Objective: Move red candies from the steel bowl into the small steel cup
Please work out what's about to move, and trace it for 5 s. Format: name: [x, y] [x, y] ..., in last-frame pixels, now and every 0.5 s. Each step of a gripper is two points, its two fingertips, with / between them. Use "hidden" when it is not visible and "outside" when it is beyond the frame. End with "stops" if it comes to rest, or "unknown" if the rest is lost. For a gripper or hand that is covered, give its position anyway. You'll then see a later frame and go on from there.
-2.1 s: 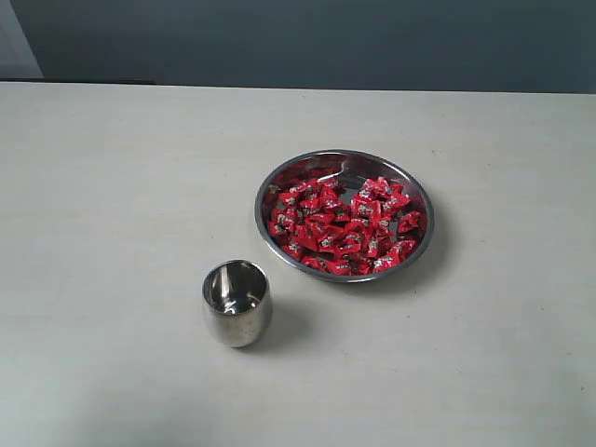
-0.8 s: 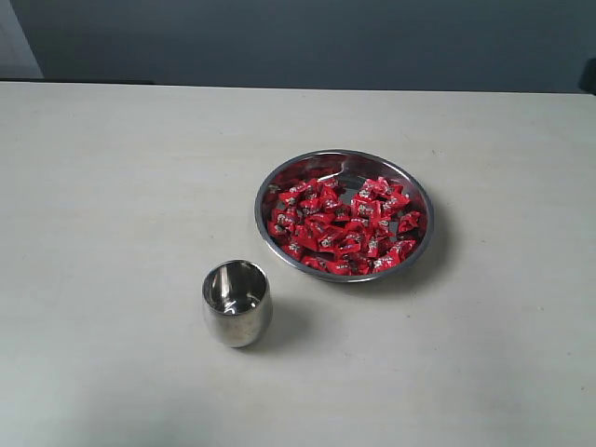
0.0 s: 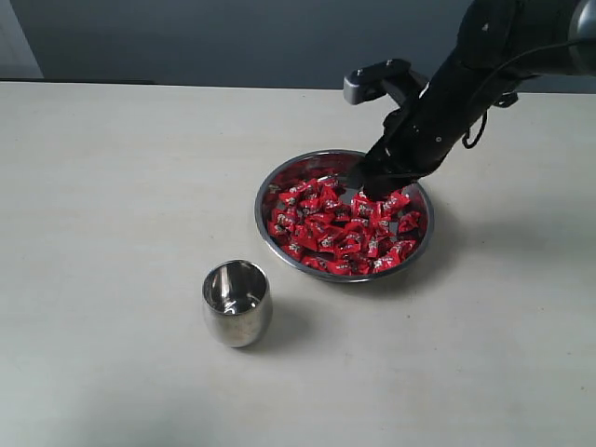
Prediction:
red wrapped candy: [409, 222] [409, 222] hidden hidden [386, 222] [353, 214] [301, 213] [256, 248] [234, 271] [232, 295] [236, 307]
robot's right gripper: [367, 194]/[380, 188] [394, 217]/[410, 208] [401, 228]/[416, 218] [399, 228]/[414, 218] [401, 224]/[402, 223] [399, 192]/[400, 192] [319, 208]/[320, 208] [265, 260]/[266, 259] [244, 288]/[244, 288] [237, 292]/[249, 280] [305, 206]/[319, 198]

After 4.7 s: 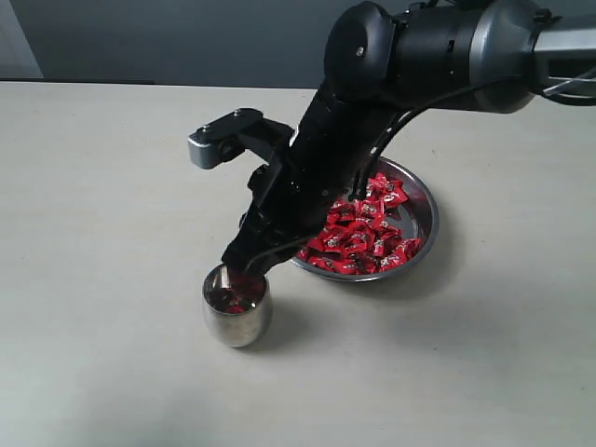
robot's right gripper: [243, 281]/[255, 269] [343, 191]/[357, 185] [377, 205]/[390, 198] [384, 198]/[397, 191] [381, 203]/[402, 191] [384, 213]/[402, 203] [390, 213]/[394, 210] [388, 190]/[388, 190] [321, 200]/[321, 200] [265, 246]/[265, 246] [252, 283]/[252, 283]

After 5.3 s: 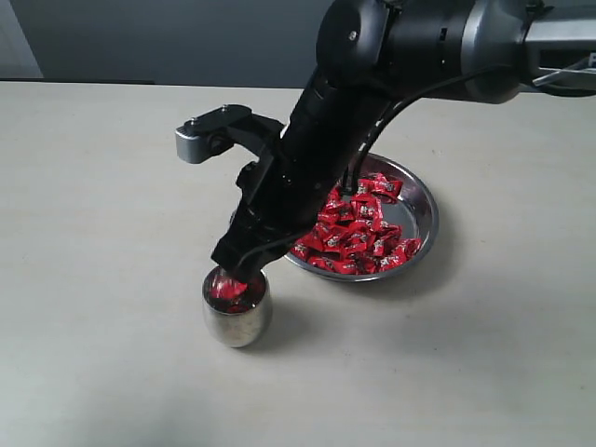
red wrapped candy: [228, 287] [243, 304] stops
red wrapped candy: [387, 189] [387, 189] hidden [387, 189] [387, 189] [387, 189] [387, 189] hidden hidden [294, 175] [259, 230]
robot's right gripper: [235, 279]/[240, 274] [286, 233]/[300, 224] [363, 212]/[377, 204] [370, 196]/[384, 189] [373, 181]/[386, 173] [383, 189]/[396, 180] [383, 196]/[396, 187] [388, 193]/[389, 193] [384, 171]/[384, 171] [306, 182]/[306, 182] [244, 247]/[244, 247]

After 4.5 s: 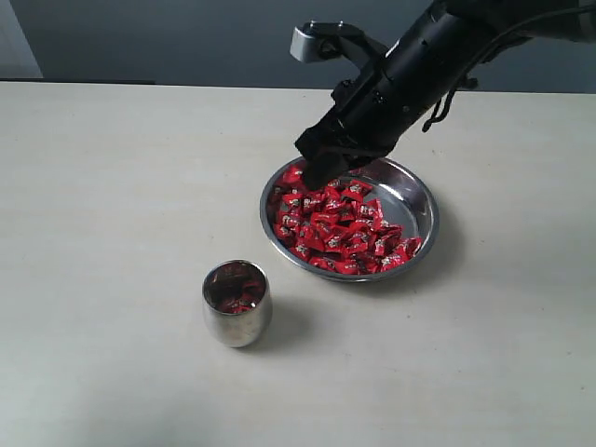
red wrapped candy: [294, 175] [259, 230] [238, 271] [239, 290] [239, 300] [239, 305] stops
red wrapped candy: [382, 245] [382, 245] [382, 245] [382, 245] [382, 245] [382, 245] [382, 245] hidden [371, 244] [367, 244] [364, 243]
robot's right gripper: [306, 182]/[306, 182] [244, 247]/[244, 247] [246, 276]/[246, 275] [242, 281]/[242, 281] [243, 274]/[255, 265] [368, 227]/[381, 219] [367, 249]/[380, 242] [369, 250]/[381, 243] [381, 253]/[394, 246] [380, 259]/[392, 251] [375, 262]/[396, 248]

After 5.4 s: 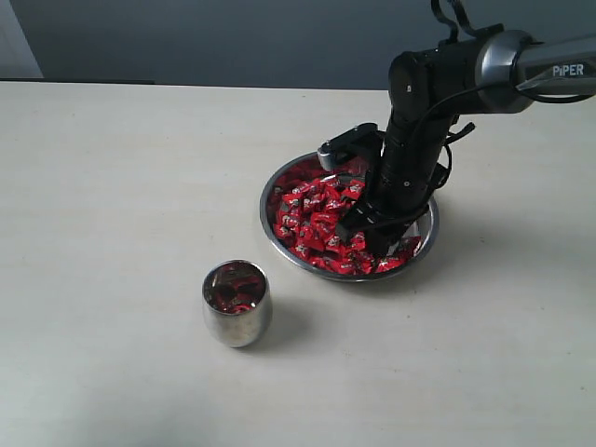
red wrapped candy: [359, 241] [357, 238] [341, 241] [296, 245] [251, 249] [241, 263] [240, 281] [238, 294] stops
robot's right gripper: [371, 253]/[389, 241] [372, 246]/[378, 242] [374, 242]/[375, 242] [350, 198]/[350, 198] [256, 238]/[256, 238] [234, 284]/[235, 283] [230, 305]/[244, 288] [273, 219]/[291, 207] [357, 221]/[374, 210] [372, 237]/[388, 225] [374, 229]/[390, 217]

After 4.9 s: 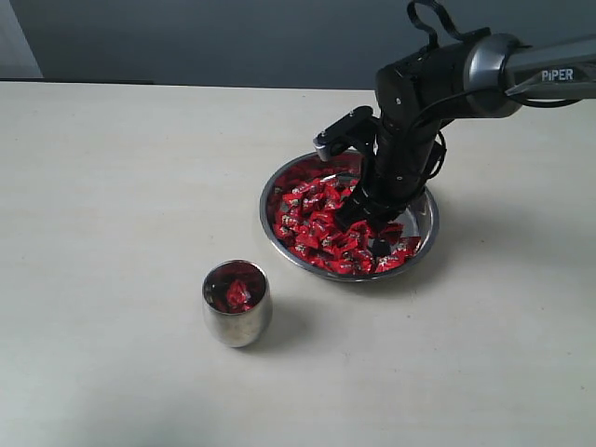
red wrapped candy: [388, 231] [388, 231] [388, 231] [388, 231] [388, 231] [388, 231] [388, 231] hidden [369, 204] hidden hidden
robot's right gripper: [374, 229]/[390, 217] [378, 226]/[393, 213] [334, 138]/[354, 130] [375, 200]/[394, 191] [379, 230]/[397, 221] [379, 229]/[396, 220] [378, 230]/[396, 222] [384, 233]/[394, 228] [380, 205]/[391, 200] [324, 177]/[334, 173] [247, 249]/[257, 240]

